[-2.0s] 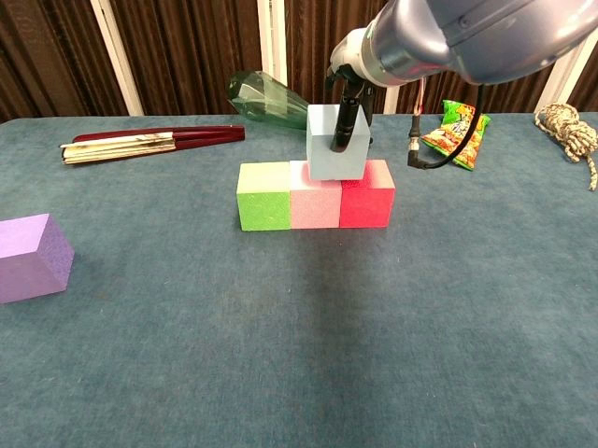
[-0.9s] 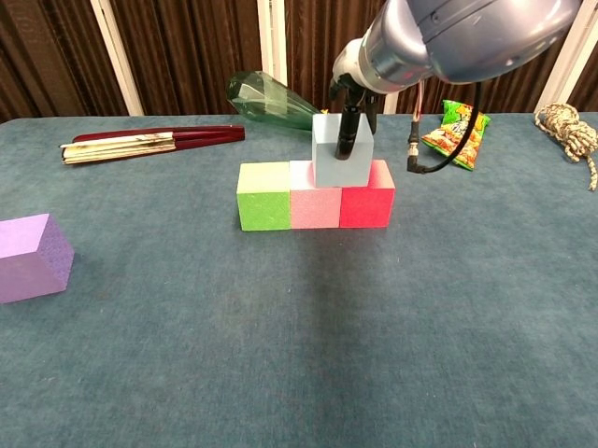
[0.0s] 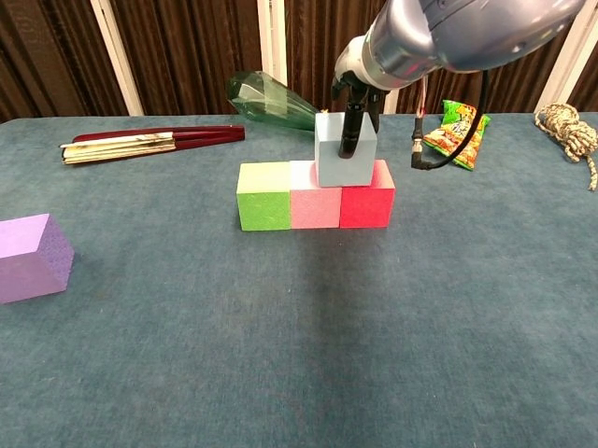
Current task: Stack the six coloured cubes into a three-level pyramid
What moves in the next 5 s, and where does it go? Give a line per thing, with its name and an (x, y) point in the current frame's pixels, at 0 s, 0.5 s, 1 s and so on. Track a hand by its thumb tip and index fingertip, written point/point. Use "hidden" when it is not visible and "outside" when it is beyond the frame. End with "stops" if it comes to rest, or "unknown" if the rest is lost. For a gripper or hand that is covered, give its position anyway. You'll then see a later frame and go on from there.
purple cube: (25, 259) (25, 259) (25, 259) (25, 259) (25, 259) (25, 259) (25, 259) (25, 259) (25, 259) (25, 259) (35, 241)
left robot hand: outside outside outside outside outside outside outside outside (0, 271)/(4, 183) (0, 272)/(19, 189) (11, 255)/(40, 178)
right robot hand: (345, 155)/(335, 99) (349, 159)/(338, 102) (352, 164)/(336, 110) (348, 166)/(331, 112) (396, 131)/(373, 68) (553, 119)/(540, 34) outside outside outside outside outside

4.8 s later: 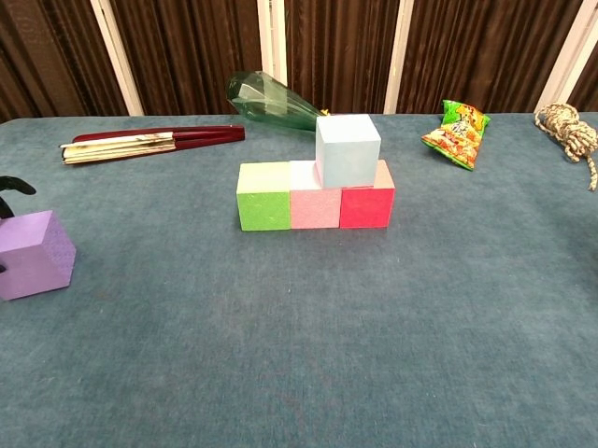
purple cube: (29, 255) (48, 214) (131, 132) (224, 120) (264, 135) (281, 146) (291, 152) stops
left robot hand: (4, 269)/(34, 192) (26, 227)/(54, 149) (110, 142)/(140, 62) (206, 127)/(231, 56) (251, 141)/(270, 75) (269, 152)/(287, 88) (279, 158)/(296, 95) stops

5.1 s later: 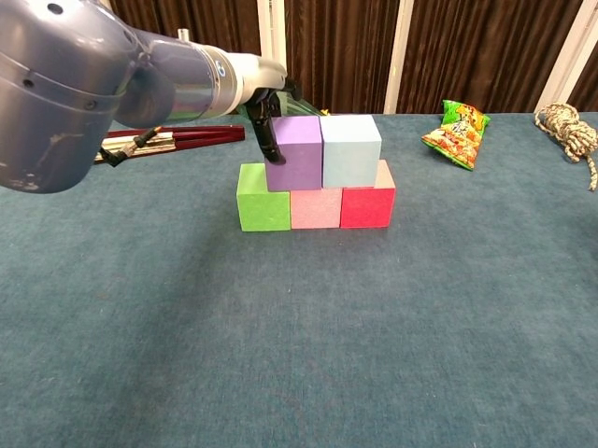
yellow cube: hidden hidden hidden hidden hidden hidden hidden hidden hidden (529, 102) (421, 76)
left robot hand: (281, 161)/(298, 99) (268, 168)/(290, 97) (248, 144)/(268, 67) (100, 119)/(111, 32) outside outside outside outside outside outside outside
right robot hand: outside outside outside outside outside outside outside outside outside (510, 90)/(490, 30) (434, 88)/(414, 35)

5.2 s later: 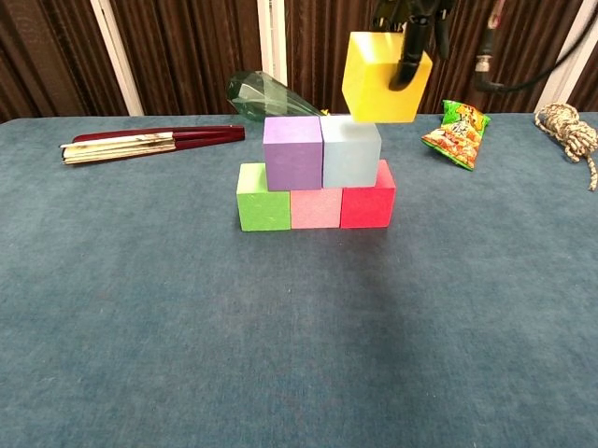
yellow cube: (386, 77) (363, 63) (339, 82) (328, 93) (321, 95) (328, 92) (333, 94) (338, 97) stops
right robot hand: (395, 87)/(376, 37) (366, 73)/(356, 26) (341, 87)/(336, 44) (330, 98)/(328, 55) (324, 100)/(317, 57) (332, 98)/(323, 55) (337, 100)/(327, 57) (342, 103)/(331, 60) (344, 108)/(333, 64) (341, 108)/(328, 63) (363, 94)/(344, 47)

